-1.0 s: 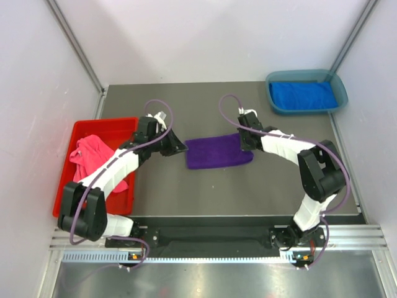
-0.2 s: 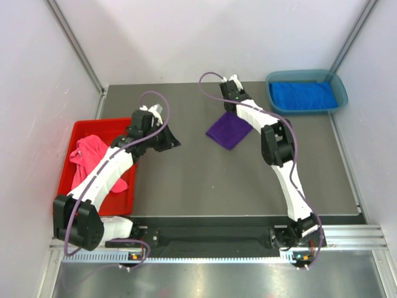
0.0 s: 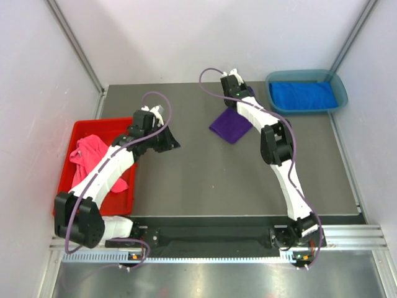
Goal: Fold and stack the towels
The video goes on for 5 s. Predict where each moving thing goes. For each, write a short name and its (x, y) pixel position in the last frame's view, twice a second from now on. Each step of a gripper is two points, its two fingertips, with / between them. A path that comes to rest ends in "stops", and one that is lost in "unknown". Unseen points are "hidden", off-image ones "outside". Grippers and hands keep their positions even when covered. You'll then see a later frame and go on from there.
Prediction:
purple towel: (237, 119) (247, 110) (255, 102) (265, 96) (275, 90) (283, 86) (287, 87) (290, 89) (293, 90) (299, 93) (303, 96)
robot's right gripper: (253, 98)/(254, 97) (267, 90)/(268, 89) (275, 84)/(276, 84) (290, 79)/(291, 78) (298, 75)/(299, 75) (305, 66)/(306, 66) (314, 73)/(315, 73) (316, 80)/(316, 80) (319, 80)/(320, 80) (325, 81)/(326, 81) (321, 86)/(333, 84)

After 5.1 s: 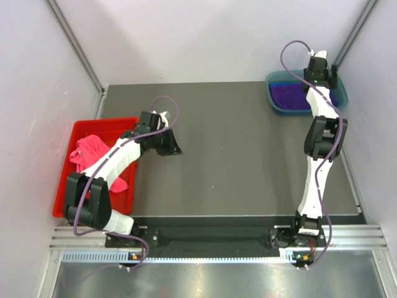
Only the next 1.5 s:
robot's left gripper: (181, 153)/(181, 153) (180, 153)/(181, 152) (175, 148)/(176, 147) (166, 152)/(168, 152)
robot's right gripper: (317, 87)/(335, 85) (314, 75)/(337, 77) (259, 91)/(282, 93) (235, 142)/(256, 142)

